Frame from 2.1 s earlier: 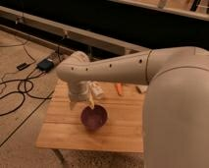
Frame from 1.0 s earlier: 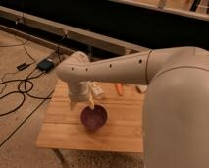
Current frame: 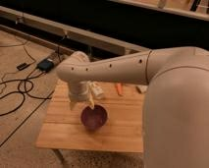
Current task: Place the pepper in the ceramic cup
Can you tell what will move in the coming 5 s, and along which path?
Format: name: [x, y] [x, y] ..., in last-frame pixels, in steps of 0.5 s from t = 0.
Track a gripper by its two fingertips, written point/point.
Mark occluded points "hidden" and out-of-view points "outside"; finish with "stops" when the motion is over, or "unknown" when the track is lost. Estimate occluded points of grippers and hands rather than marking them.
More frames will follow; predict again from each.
orange-red pepper: [119, 88] [119, 88] [119, 88] [119, 88] [119, 88] [119, 88] [119, 88] [119, 88] [119, 88] [118, 88] [115, 83]
robot's right gripper: [73, 110]/[93, 108] [73, 110]/[93, 108] [77, 108]/[97, 105] [89, 103]/[106, 98] [98, 97]/[113, 93] [105, 91]/[119, 89] [106, 89]/[121, 87] [110, 89]/[124, 87] [111, 90]/[124, 88] [113, 88]/[119, 88] [111, 84]/[112, 84]

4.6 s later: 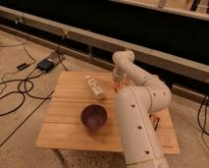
orange-red pepper: [118, 88] [114, 82] [114, 74] [119, 67] [127, 61] [133, 55] [135, 53] stops
robot's right gripper: [114, 88]/[117, 88] [110, 82]/[111, 82] [113, 70]/[114, 70] [119, 62]/[121, 62] [128, 56]/[129, 56] [136, 50]/[137, 50] stops

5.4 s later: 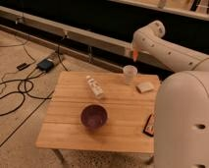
orange-red pepper: [135, 53] [135, 54] [135, 56] [135, 59] [134, 62] [132, 62] [130, 62] [130, 62] [131, 61] [130, 63] [130, 65]
robot's right gripper: [136, 50]/[137, 50] [135, 50]/[136, 50] [136, 50]/[137, 49] [135, 56]/[136, 56] [134, 60]/[135, 60] [133, 62]/[134, 62] [131, 64]/[132, 64] [131, 62]/[132, 62] [132, 63]/[133, 62] [131, 64]/[135, 64] [124, 67]/[139, 65]

